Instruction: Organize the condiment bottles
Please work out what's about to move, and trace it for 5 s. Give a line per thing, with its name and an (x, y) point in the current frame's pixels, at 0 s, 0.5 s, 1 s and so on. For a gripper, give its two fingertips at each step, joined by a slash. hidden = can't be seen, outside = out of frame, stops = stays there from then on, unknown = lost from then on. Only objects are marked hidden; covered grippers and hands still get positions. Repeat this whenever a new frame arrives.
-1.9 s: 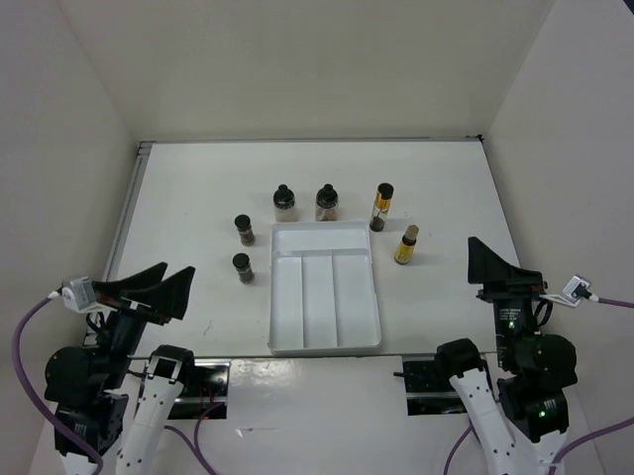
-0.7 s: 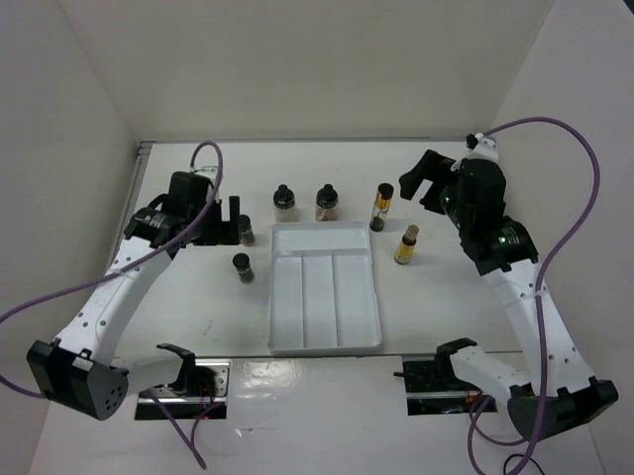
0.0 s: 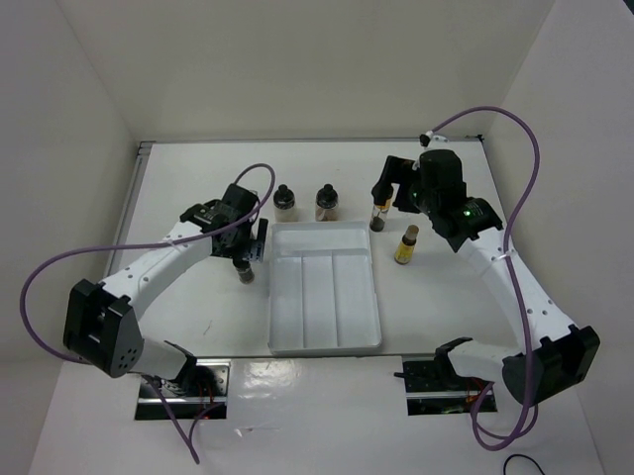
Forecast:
small black-capped spice jar: (243, 268) (243, 268) (243, 268) (244, 264) (261, 238) (283, 260) stops
robot's left gripper: (222, 254)/(256, 258) (227, 259)/(255, 263) (232, 260)/(252, 262) (232, 262)/(248, 264) (250, 230)/(266, 233) (273, 252)/(288, 258) (276, 254)/(292, 260) (257, 224)/(291, 230) (213, 207)/(246, 203) (227, 217)/(258, 215) (229, 226)/(256, 226)
robot's right gripper: (374, 190)/(408, 195) (373, 191)/(407, 196) (374, 190)/(408, 196) (375, 190)/(409, 196) (375, 190)/(409, 197) (375, 193)/(409, 200) (375, 199)/(409, 205) (375, 199)/(408, 206) (374, 199)/(407, 206) stops

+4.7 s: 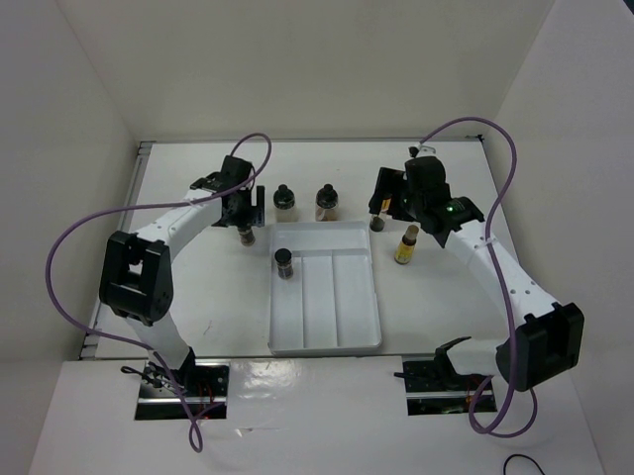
small black-capped spice jar: (245, 230) (244, 230) (242, 229) (251, 244) (273, 275) (282, 286) stops
robot's left gripper: (229, 225)/(258, 224) (231, 225)/(256, 225) (236, 227)/(251, 227) (238, 210)/(255, 212) (263, 258)/(279, 264) (275, 281)/(291, 286) (274, 278)/(290, 282) (275, 279)/(291, 282) (267, 277)/(297, 283) (264, 186)/(301, 189) (265, 190)/(297, 193)
robot's right gripper: (371, 203)/(404, 209) (371, 204)/(404, 210) (371, 204)/(404, 210) (372, 201)/(406, 207) (371, 194)/(404, 200) (356, 198)/(389, 202) (351, 195)/(384, 199) (350, 195)/(383, 198) (349, 196)/(382, 200) (347, 198)/(381, 201) (350, 202)/(383, 204)

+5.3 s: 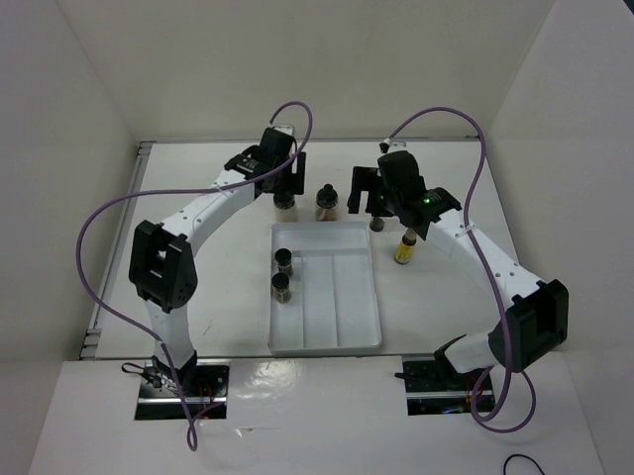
black-topped bottle of white powder: (284, 204) (285, 204) (286, 204) (286, 204) (286, 203) (285, 197) (283, 194) (283, 218) (286, 225) (285, 229) (285, 230)
robot's left gripper: (269, 186)/(298, 188) (269, 186)/(295, 187) (273, 190)/(295, 191) (282, 188)/(290, 189) (281, 189)/(290, 190) (281, 183)/(289, 184) (280, 171)/(289, 172) (281, 198)/(290, 200) (283, 208)/(292, 210) (283, 211)/(291, 213) (265, 202)/(297, 205)
robot's right gripper: (349, 203)/(383, 205) (352, 205)/(386, 207) (352, 207)/(386, 209) (353, 208)/(387, 210) (353, 208)/(387, 210) (353, 208)/(386, 210) (352, 207)/(386, 209) (340, 198)/(372, 202) (333, 191)/(365, 195) (328, 185)/(359, 189) (314, 177)/(344, 179)

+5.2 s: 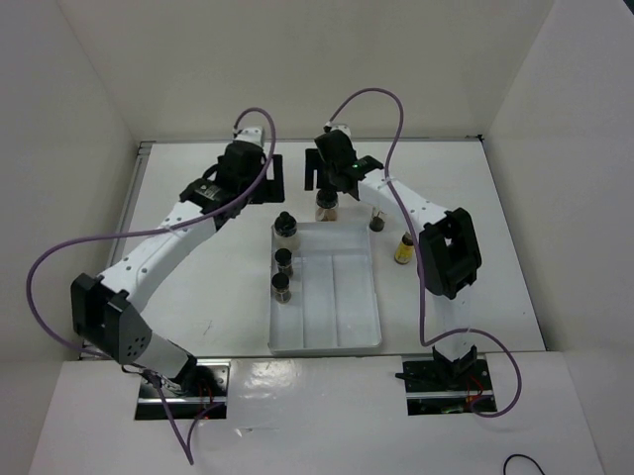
black-topped bottle of brown spice: (327, 203) (327, 203) (326, 200) (326, 197) (321, 214) (323, 230) (316, 230) stops
robot's left gripper: (246, 189)/(280, 188) (219, 207)/(252, 203) (219, 207)/(252, 202) (219, 207)/(252, 202) (219, 209)/(252, 204) (219, 210)/(252, 206) (219, 210)/(252, 206) (218, 210)/(251, 205) (225, 212)/(257, 209) stops
robot's right gripper: (310, 184)/(338, 184) (320, 188)/(337, 188) (325, 190)/(334, 189) (323, 178)/(332, 178) (320, 198)/(330, 198) (319, 212)/(328, 211) (308, 214)/(325, 213) (315, 187)/(351, 186) (379, 180)/(415, 185) (366, 195)/(399, 196) (370, 195)/(399, 196)

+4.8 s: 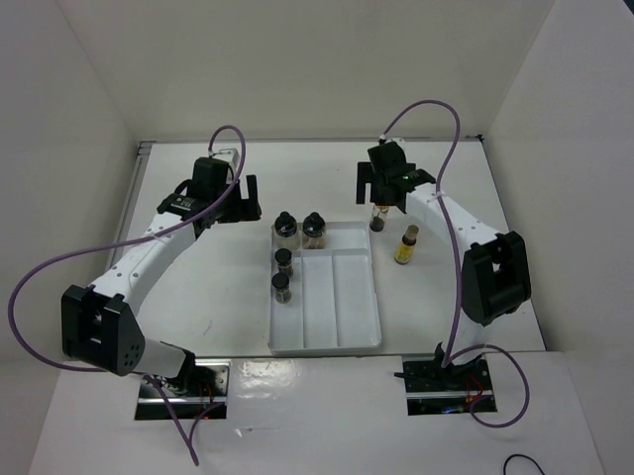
tall gold-banded bottle: (381, 207) (380, 207) (387, 197) (374, 205) (356, 241) (334, 258) (322, 259) (317, 252) stops
robot's right gripper: (366, 197)/(399, 198) (377, 197)/(391, 197) (381, 181)/(399, 182) (370, 185)/(388, 186) (351, 222)/(369, 222) (324, 235)/(342, 233) (317, 239)/(335, 237) (307, 232)/(325, 229) (306, 230)/(324, 228) (300, 223)/(337, 220) (388, 180)/(388, 180)

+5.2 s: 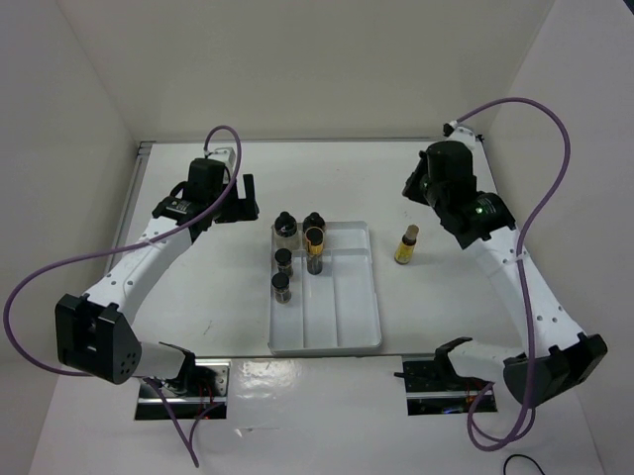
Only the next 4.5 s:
yellow-labelled sauce bottle: (406, 245) (406, 245) (406, 245) (406, 245) (406, 245) (406, 243) (393, 238) (368, 238) (354, 245) (350, 249)
robot's right gripper: (408, 180)/(409, 181) (392, 211)/(427, 219) (395, 227)/(428, 235) (398, 229)/(425, 235) (401, 231)/(421, 236) (406, 232)/(417, 235) (404, 216)/(416, 218) (360, 227)/(373, 227) (351, 234)/(363, 234) (344, 235)/(363, 236)

